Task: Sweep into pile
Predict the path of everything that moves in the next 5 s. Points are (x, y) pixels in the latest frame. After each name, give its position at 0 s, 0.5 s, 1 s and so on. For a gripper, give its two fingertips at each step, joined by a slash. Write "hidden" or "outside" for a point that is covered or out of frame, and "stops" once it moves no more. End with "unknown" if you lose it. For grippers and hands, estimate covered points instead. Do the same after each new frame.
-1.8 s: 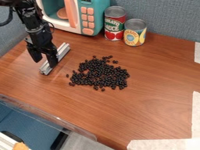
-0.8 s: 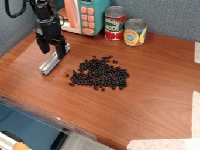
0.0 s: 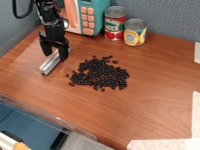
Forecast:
silver aluminum bar: (55, 59) (55, 59) (55, 59) (66, 61) (82, 65) (109, 70) (120, 73) (123, 71) (109, 71) (91, 74) (74, 76)
pile of black beans: (101, 74) (101, 74) (101, 74) (101, 74) (102, 75) (118, 82) (127, 85) (130, 86) stops
black robot gripper: (48, 55)/(63, 60) (50, 57)/(60, 61) (51, 58)/(58, 61) (61, 60)/(69, 64) (78, 64)/(86, 67) (105, 69)/(113, 74) (116, 72)/(124, 77) (118, 69)/(127, 74) (104, 70)/(113, 75) (86, 73)/(95, 77) (69, 76)/(78, 80)

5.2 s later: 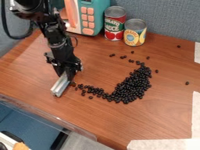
silver aluminum bar: (67, 77) (81, 89) (101, 92) (111, 92) (120, 92) (116, 83) (102, 68) (89, 54) (93, 50) (100, 49) (112, 51)
pile of black beans: (130, 86) (130, 86) (131, 87) (135, 88) (138, 88) stops
black robot gripper: (62, 77)/(71, 80) (75, 90)/(86, 93) (95, 93)/(107, 94) (105, 94)/(117, 93) (115, 95)/(127, 92) (110, 85)/(122, 83) (97, 68)/(108, 69) (85, 53)/(94, 56) (89, 50)/(97, 53) (96, 48)/(103, 52) (107, 50)/(115, 55)

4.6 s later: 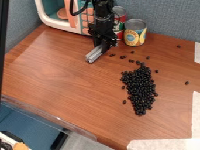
silver aluminum bar: (102, 48) (115, 51) (120, 54) (129, 58) (132, 59) (138, 62) (144, 68) (147, 72) (140, 62) (118, 63) (100, 75)
black robot gripper: (97, 48)/(105, 52) (110, 51)/(117, 56) (115, 53)/(123, 59) (124, 57)/(132, 63) (128, 57)/(135, 64) (134, 60)/(140, 68) (142, 65)/(147, 73) (145, 69)/(149, 77) (139, 59)/(142, 67) (116, 60)/(122, 67) (96, 73)/(104, 78)

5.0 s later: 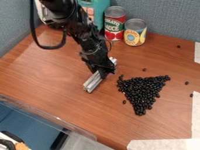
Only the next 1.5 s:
silver aluminum bar: (100, 75) (128, 82) (121, 78) (113, 74)
pile of black beans: (142, 91) (147, 95) (151, 96) (155, 97)
black robot gripper: (96, 73)/(104, 78) (123, 81)/(132, 87) (116, 77)/(125, 82) (109, 73)/(118, 77)

